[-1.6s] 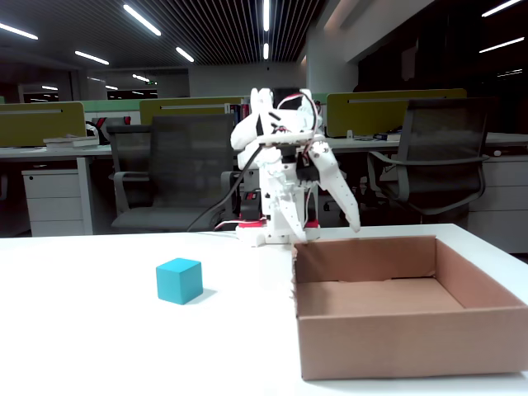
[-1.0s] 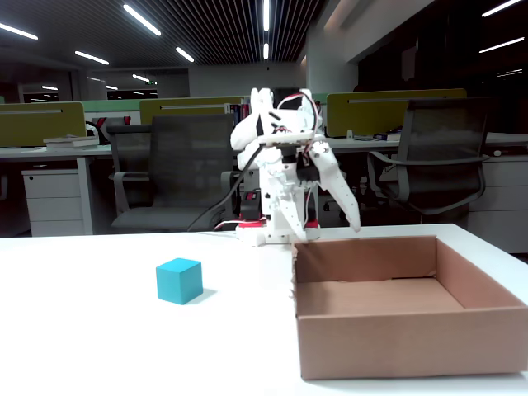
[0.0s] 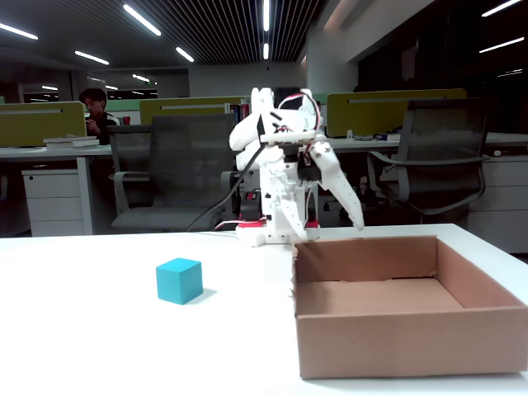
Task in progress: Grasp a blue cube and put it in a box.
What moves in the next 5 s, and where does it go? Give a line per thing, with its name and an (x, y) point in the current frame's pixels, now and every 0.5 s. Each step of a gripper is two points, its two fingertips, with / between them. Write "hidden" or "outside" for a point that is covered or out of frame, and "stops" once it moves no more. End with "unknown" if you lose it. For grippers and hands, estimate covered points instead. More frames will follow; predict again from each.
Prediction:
white robot gripper: (305, 241)/(361, 228) (286, 221)/(340, 208) (266, 201)/(319, 189) (247, 181)/(298, 170) (215, 169)/(257, 161) (182, 163)/(213, 158) (166, 195)/(196, 197) (160, 234)/(192, 243) (171, 259)/(206, 270) (174, 270)/(207, 282) (173, 272)/(199, 283)

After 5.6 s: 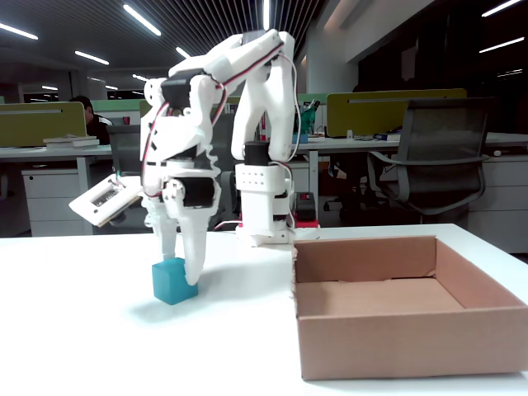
blue cube: (175, 280) (185, 249) (195, 218) (252, 176) (338, 176) (366, 223) (379, 278) (368, 292) stops
white robot gripper: (169, 271)/(191, 283) (176, 241)/(202, 249) (182, 211)/(212, 215) (231, 170)/(275, 168) (311, 173)/(363, 167) (338, 219)/(391, 212) (353, 272)/(403, 266) (343, 290)/(393, 286) (340, 277)/(399, 271) (334, 256)/(397, 248) (328, 226)/(393, 216)

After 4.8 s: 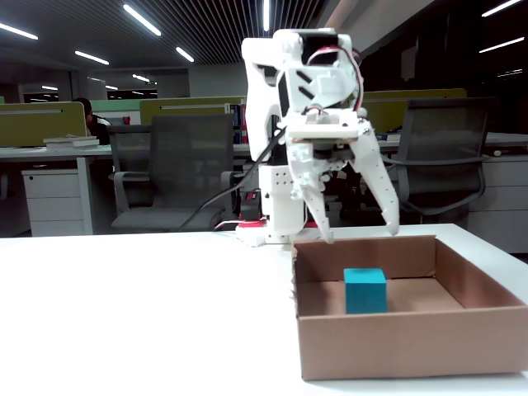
white robot gripper: (330, 242)/(394, 233) (324, 202)/(389, 191) (314, 169)/(377, 157) (306, 167)/(366, 158) (303, 189)/(361, 181) (312, 227)/(363, 221) (317, 240)/(364, 234) (307, 244)/(352, 239) (299, 244)/(345, 239) (298, 242)/(344, 238) (296, 240)/(344, 236)

